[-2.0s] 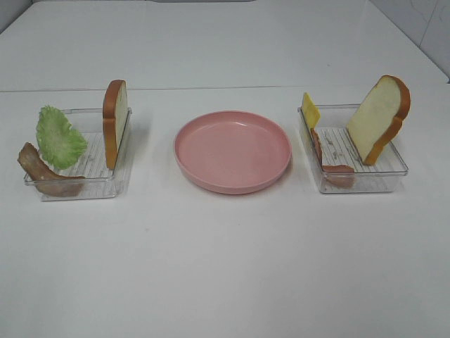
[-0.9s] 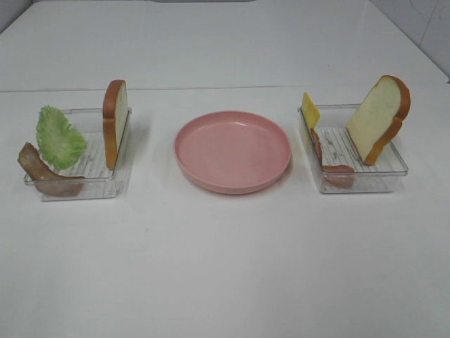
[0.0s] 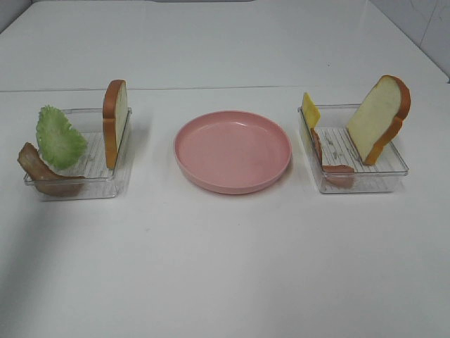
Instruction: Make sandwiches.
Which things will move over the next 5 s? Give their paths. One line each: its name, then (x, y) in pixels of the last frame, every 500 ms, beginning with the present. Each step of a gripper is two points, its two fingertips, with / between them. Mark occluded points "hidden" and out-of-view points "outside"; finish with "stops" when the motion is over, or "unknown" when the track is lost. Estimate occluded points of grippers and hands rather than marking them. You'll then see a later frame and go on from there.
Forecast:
white bread slice: (115, 123) (115, 123) (115, 123) (115, 123) (111, 126) (146, 120) (191, 111) (231, 122) (237, 132) (243, 142) (236, 144)
left gripper: outside (45, 68)/(115, 70) (79, 105)/(141, 108) (84, 118)/(133, 124) (95, 116)/(117, 122) (133, 111)/(148, 114) (178, 105)/(191, 106) (218, 117)/(231, 117) (223, 125)/(241, 122) (229, 134)/(250, 128) (204, 130)/(247, 122)

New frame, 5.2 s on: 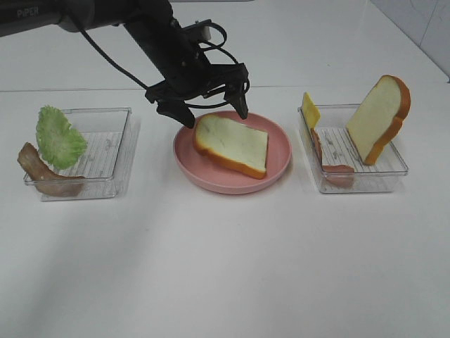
green lettuce leaf: (59, 139) (59, 139) (59, 139) (59, 139) (59, 139) (59, 139) (59, 139) (59, 139) (60, 139) (58, 136) (124, 128)
left gripper: (191, 127)/(244, 119) (155, 94)/(213, 96) (96, 82)/(157, 84) (36, 70)/(100, 71) (3, 74)/(68, 75) (10, 100)/(71, 102) (17, 126)/(75, 129) (28, 131)/(67, 133) (42, 131)/(53, 132) (41, 125)/(49, 127) (110, 118)/(117, 119)

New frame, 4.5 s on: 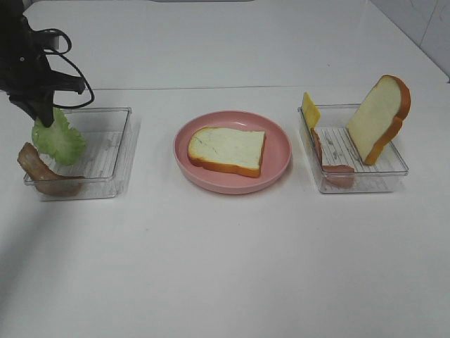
green lettuce leaf: (58, 136) (124, 128) (191, 119) (243, 114) (239, 124) (234, 133) (230, 140) (228, 144) stops
left gripper: (41, 125)/(49, 127) (110, 118)/(117, 119) (179, 111)/(186, 111) (233, 107)/(240, 107) (226, 116)/(232, 117) (219, 126)/(225, 127) (210, 129)/(224, 132) (189, 102)/(228, 109) (114, 69)/(176, 77) (25, 88)/(91, 94) (7, 127)/(64, 130)

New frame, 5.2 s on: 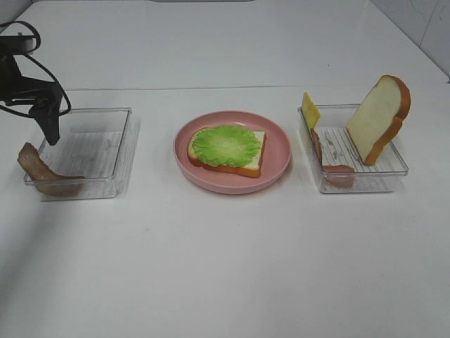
brown bacon strip: (46, 176) (46, 176) (46, 176) (46, 176) (46, 176) (56, 143) (67, 111) (77, 78) (176, 66) (253, 104) (270, 119)
left gripper: (0, 143)/(53, 145) (5, 153)/(46, 154) (9, 163)/(39, 163) (9, 163)/(39, 163) (10, 165)/(39, 165) (27, 132)/(48, 131) (44, 99)/(58, 98) (60, 66)/(67, 64) (169, 56)/(176, 54) (246, 93)/(252, 91) (261, 110)/(267, 107)

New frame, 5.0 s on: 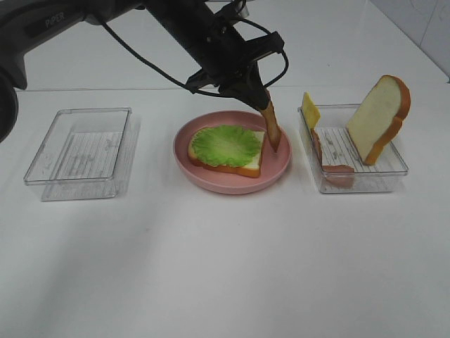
brown bacon strip: (270, 119) (248, 127) (235, 131) (229, 134) (226, 136) stops
left gripper: (261, 110)/(267, 107) (232, 116)/(238, 114) (213, 120)/(219, 118) (205, 127)/(212, 125) (186, 116)/(224, 112) (137, 82)/(194, 83) (47, 54)/(101, 60) (0, 95)/(22, 96) outside outside outside

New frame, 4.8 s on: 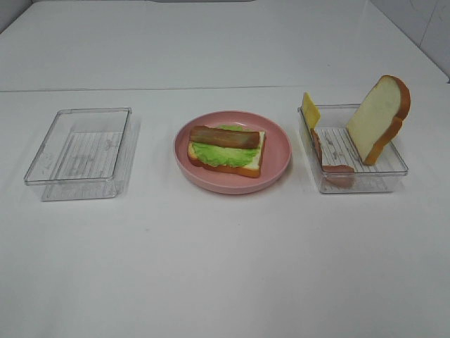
right gripper: outside outside outside outside (334, 124)/(404, 125) (295, 134)/(354, 133) (287, 150)/(339, 146) (293, 159)/(336, 154) (302, 158)/(330, 154) (311, 157)/(324, 155) (317, 158)/(322, 156)

